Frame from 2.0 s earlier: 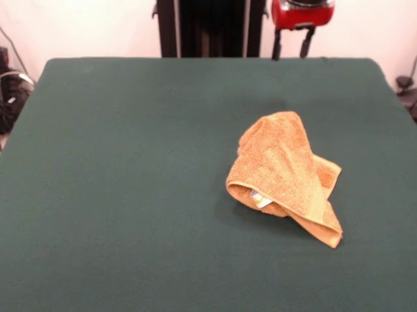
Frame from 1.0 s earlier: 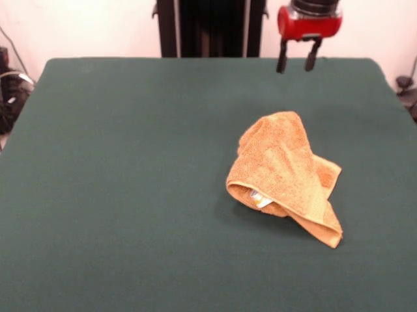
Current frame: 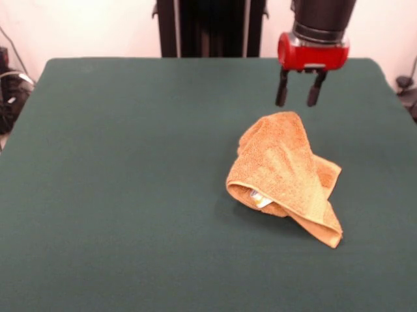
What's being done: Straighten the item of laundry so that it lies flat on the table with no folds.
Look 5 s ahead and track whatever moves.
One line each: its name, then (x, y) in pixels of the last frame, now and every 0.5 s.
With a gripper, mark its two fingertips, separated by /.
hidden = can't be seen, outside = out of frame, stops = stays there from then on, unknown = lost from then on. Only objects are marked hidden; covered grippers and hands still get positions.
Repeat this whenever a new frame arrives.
gripper: (309, 108)/(286, 107) (318, 117)/(293, 116) (324, 126)/(299, 125) (322, 142)/(296, 141) (324, 161)/(298, 161) (329, 173)/(303, 172) (323, 177)/(298, 177) (321, 180)/(296, 180) (320, 185)/(296, 185) (321, 193)/(296, 193) (321, 195)/(297, 195)

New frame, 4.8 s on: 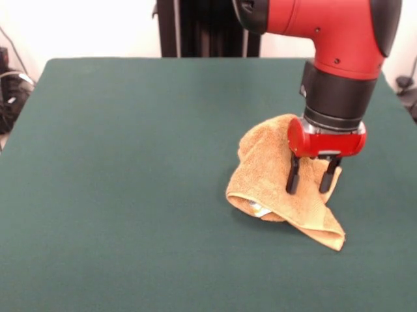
orange towel: (286, 178) (287, 178) (288, 178) (288, 178) (285, 173) (288, 159) (282, 149) (248, 155) (233, 156) (233, 153) (232, 150)
gripper: (321, 195)/(297, 195) (321, 196)/(297, 196) (309, 198)/(309, 198) (309, 198)/(309, 198) (307, 191)/(307, 191) (312, 149)/(312, 149) (302, 119)/(302, 119) (247, 122)/(247, 122) (233, 126)/(233, 126) (246, 125)/(246, 125) (242, 122)/(242, 122)

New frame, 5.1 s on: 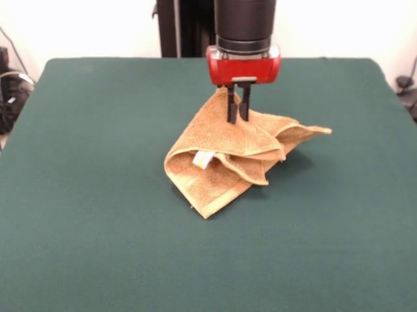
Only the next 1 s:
orange towel: (232, 149) (232, 148) (234, 141)
gripper: (241, 122)/(241, 122) (240, 121)/(240, 121) (243, 106)/(243, 106)

